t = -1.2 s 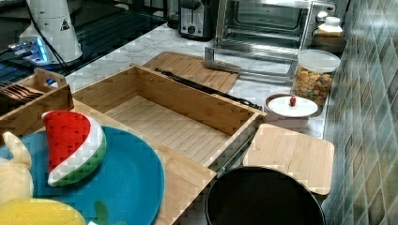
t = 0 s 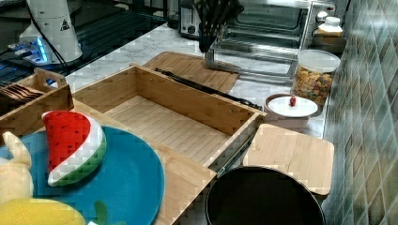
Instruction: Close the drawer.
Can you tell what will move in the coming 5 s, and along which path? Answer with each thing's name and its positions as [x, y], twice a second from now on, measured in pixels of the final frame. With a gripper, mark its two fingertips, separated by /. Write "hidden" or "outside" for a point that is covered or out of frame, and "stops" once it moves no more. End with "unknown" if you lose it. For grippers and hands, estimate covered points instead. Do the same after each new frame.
wooden drawer with black handle: [170, 118] [170, 118] [170, 118] [170, 118] [170, 118] [169, 119] [168, 119] [166, 121] [150, 133] [119, 157] [107, 167]
black robot gripper: [202, 51]/[205, 52] [211, 70]/[215, 71] [217, 75]/[220, 76] [221, 76]/[224, 77] [222, 79]/[225, 80] [218, 84]/[221, 85] [214, 90]/[218, 91] [210, 95]/[213, 96] [196, 106]/[200, 107] [170, 126]/[174, 128] [159, 133]/[163, 135]

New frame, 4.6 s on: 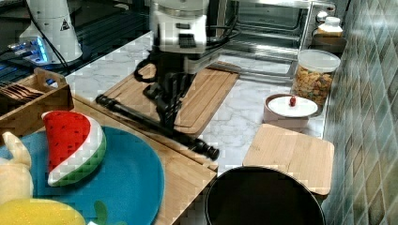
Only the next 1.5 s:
wooden drawer with black handle: [113, 162] [106, 168] [101, 172] [101, 172]
black robot gripper: [165, 130]/[169, 132] [157, 134]/[162, 136] [152, 136]/[157, 138] [152, 137]/[157, 139]

